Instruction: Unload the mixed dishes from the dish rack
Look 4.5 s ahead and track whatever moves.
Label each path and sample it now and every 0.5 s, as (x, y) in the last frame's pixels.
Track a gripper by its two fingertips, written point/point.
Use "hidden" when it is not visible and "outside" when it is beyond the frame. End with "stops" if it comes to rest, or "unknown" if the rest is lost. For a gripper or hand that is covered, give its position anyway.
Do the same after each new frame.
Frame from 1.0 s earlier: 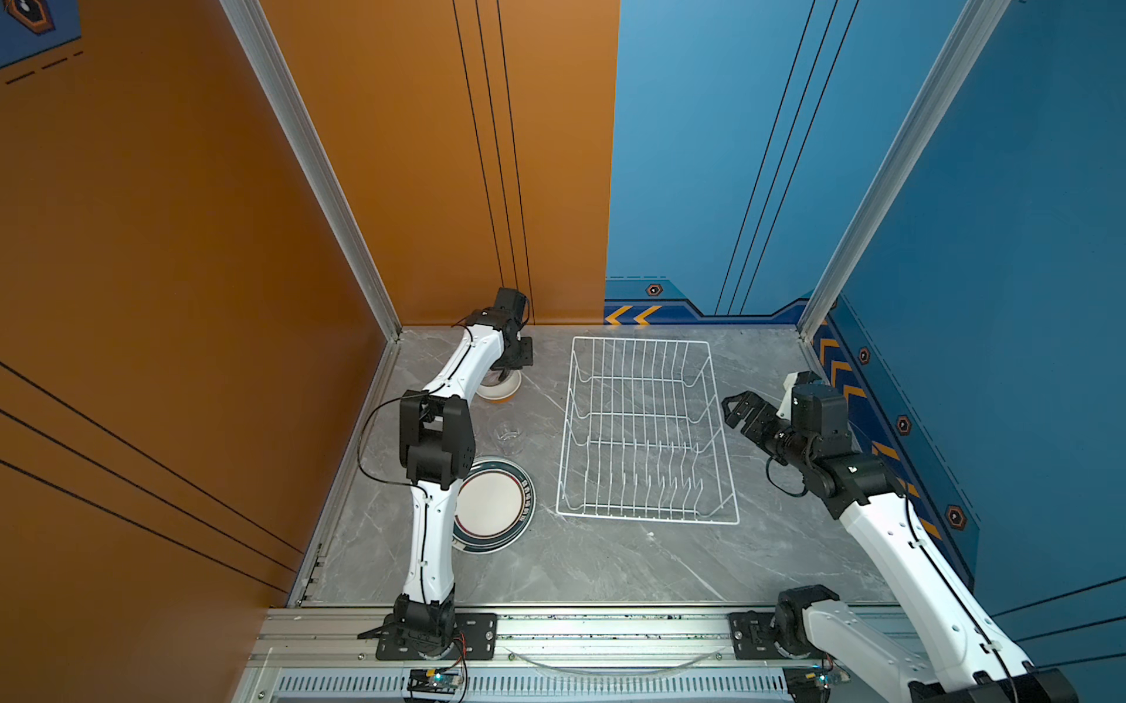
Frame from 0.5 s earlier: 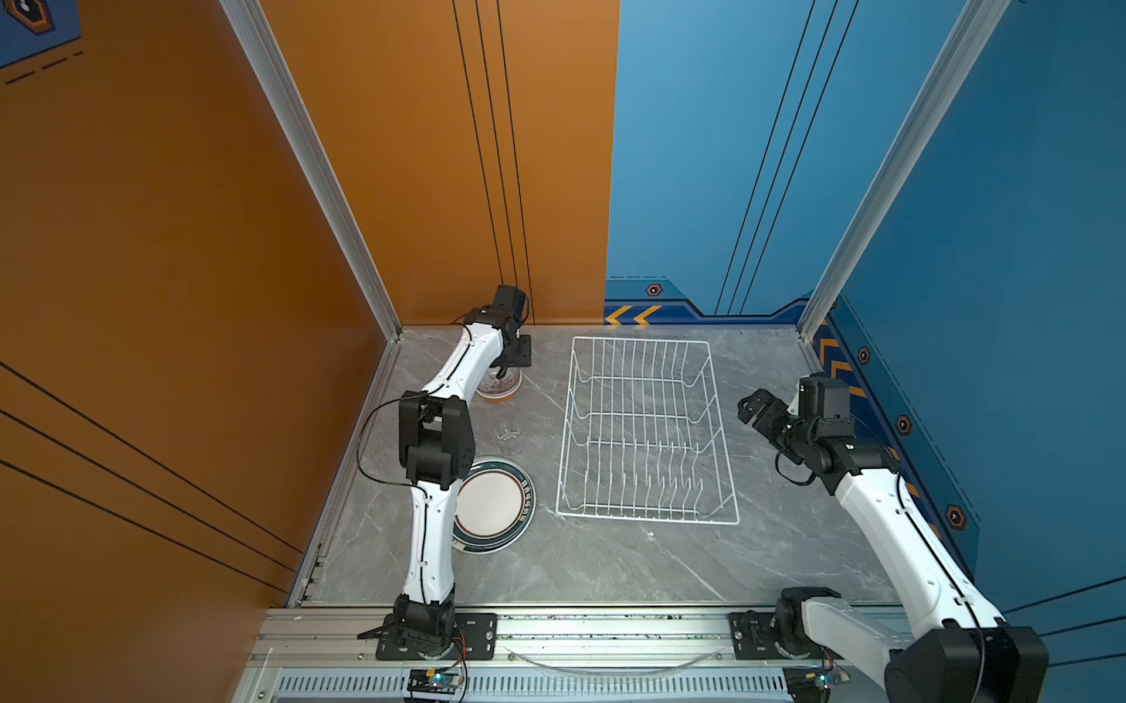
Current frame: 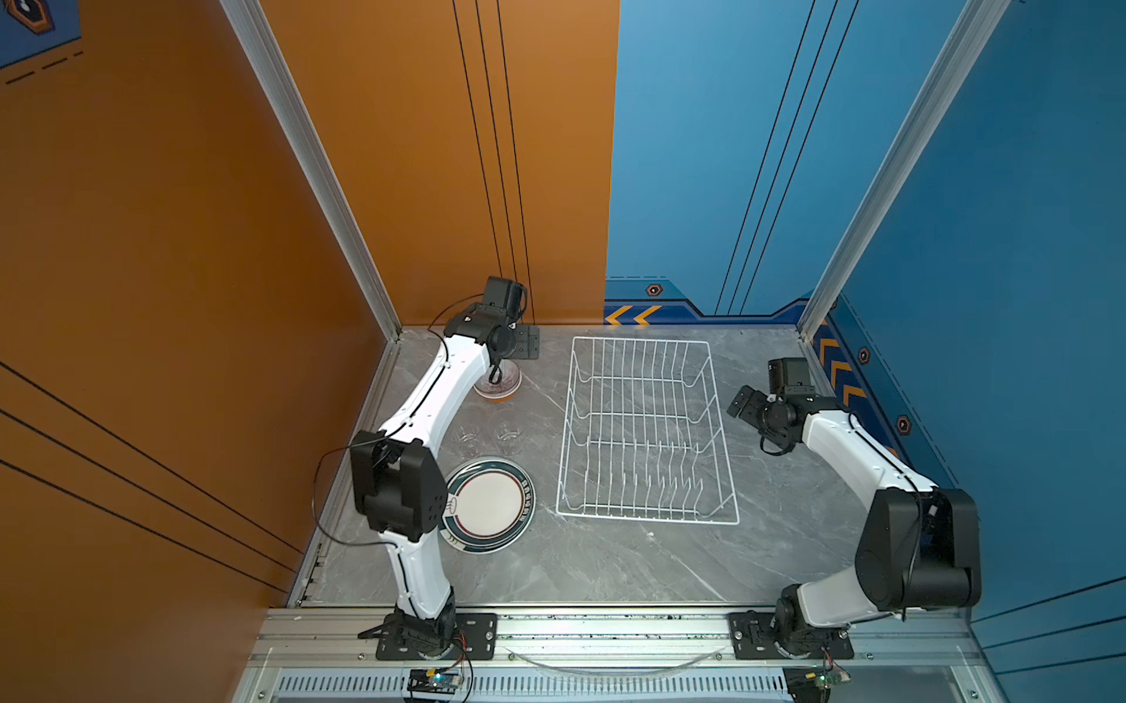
white wire dish rack: (646, 432) (631, 432) (617, 434) stops
robot's left gripper: (484, 343)/(528, 343) (437, 378)/(483, 371) (431, 394)/(476, 384) (421, 415)/(466, 403) (419, 416)/(463, 406) (428, 418)/(471, 411) (430, 417)/(473, 411) (437, 412)/(479, 409) stops
robot's right gripper: (734, 406)/(772, 431) (708, 397)/(748, 416) (685, 386)/(724, 402) (724, 376)/(763, 395) (746, 392)/(790, 408) (749, 394)/(794, 409) (754, 414)/(800, 428) (737, 412)/(784, 419) stops

